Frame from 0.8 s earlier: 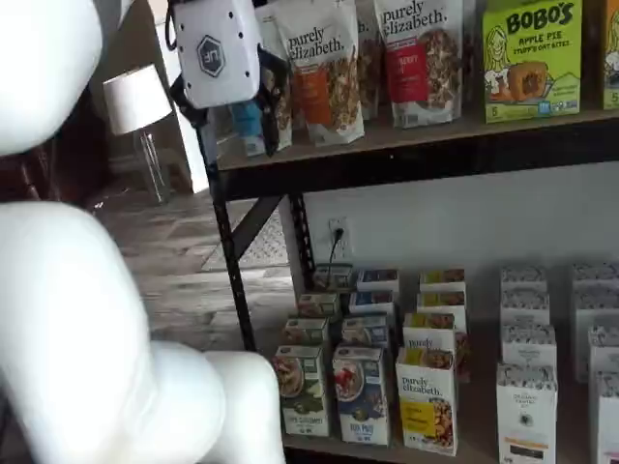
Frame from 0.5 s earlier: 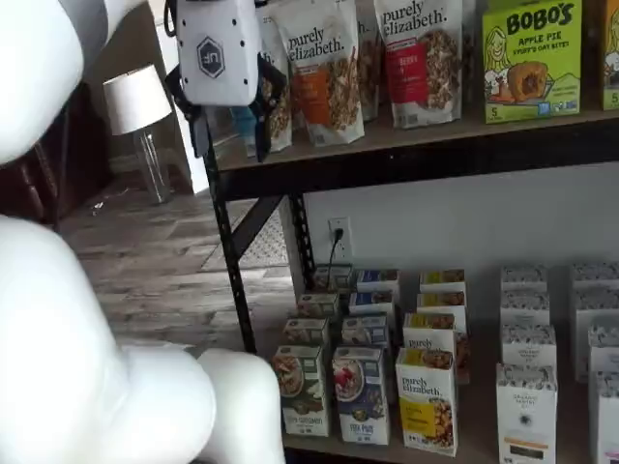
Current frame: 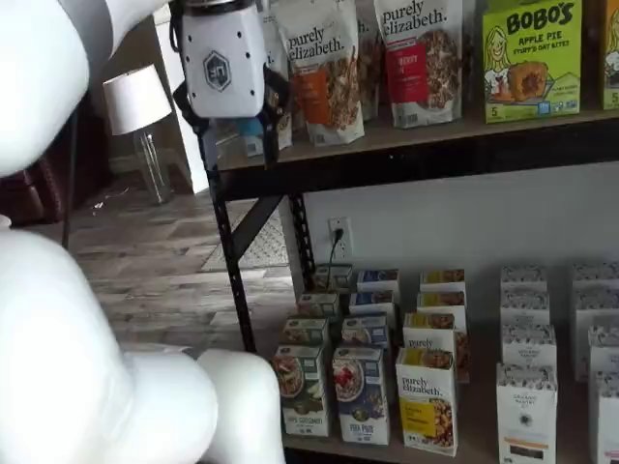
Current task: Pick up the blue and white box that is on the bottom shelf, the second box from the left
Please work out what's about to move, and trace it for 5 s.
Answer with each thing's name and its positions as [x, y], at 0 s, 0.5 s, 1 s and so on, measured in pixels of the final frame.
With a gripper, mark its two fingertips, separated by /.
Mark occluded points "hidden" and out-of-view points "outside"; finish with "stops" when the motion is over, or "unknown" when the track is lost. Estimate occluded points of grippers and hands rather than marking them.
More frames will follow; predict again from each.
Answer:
gripper: [212, 159]/[268, 160] [225, 186]/[279, 186] [236, 219]/[286, 218] [232, 254]/[280, 254] [240, 277]/[285, 279] [267, 293]/[311, 294] [281, 306]/[324, 308] [279, 318]/[320, 320] [280, 327]/[321, 330] [287, 334]/[326, 335] [293, 337]/[331, 337]

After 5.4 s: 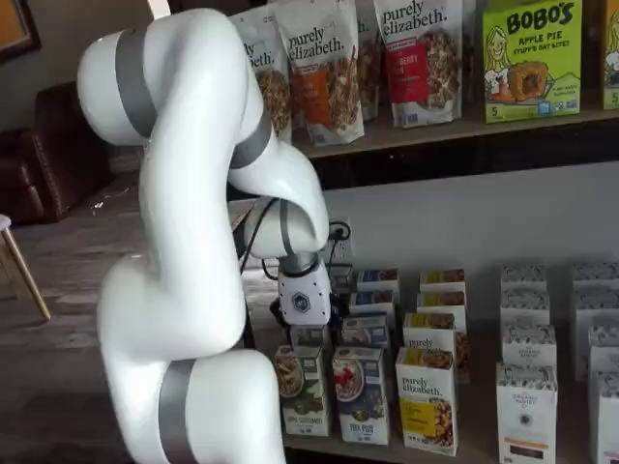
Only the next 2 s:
gripper: [298, 342]/[335, 342] [300, 350]/[338, 350] [301, 357]/[338, 357] stops

